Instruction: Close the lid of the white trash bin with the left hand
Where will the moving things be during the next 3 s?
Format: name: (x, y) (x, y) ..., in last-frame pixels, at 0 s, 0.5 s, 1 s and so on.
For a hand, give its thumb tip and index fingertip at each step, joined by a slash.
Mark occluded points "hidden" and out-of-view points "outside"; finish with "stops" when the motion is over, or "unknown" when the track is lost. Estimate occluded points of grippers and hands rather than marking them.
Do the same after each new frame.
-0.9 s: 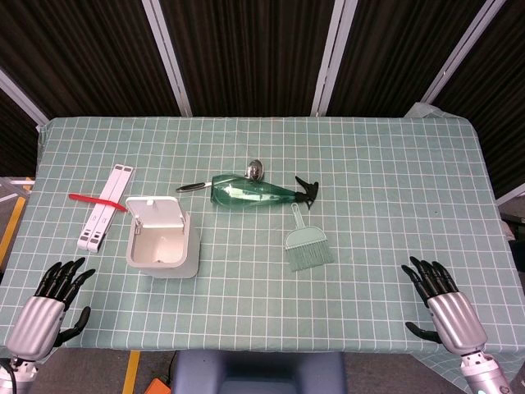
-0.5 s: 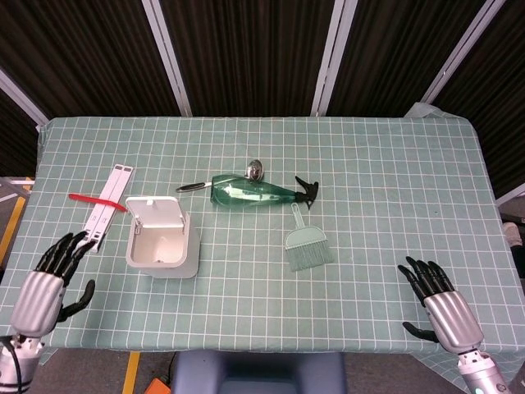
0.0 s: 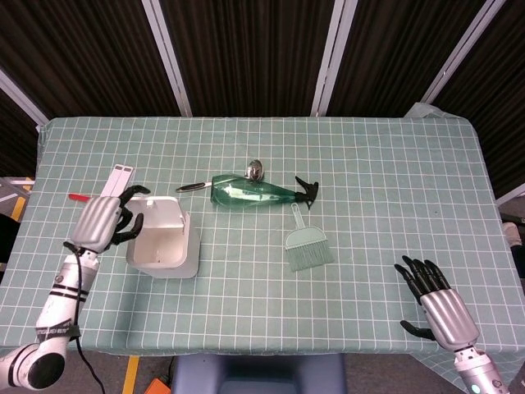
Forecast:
left robot hand: (141, 214)/(149, 192) (149, 215)/(161, 197) (139, 227)/(158, 215) (131, 249)/(150, 237) (139, 263)/(157, 248) (137, 266)/(158, 246) (122, 281)/(147, 253)

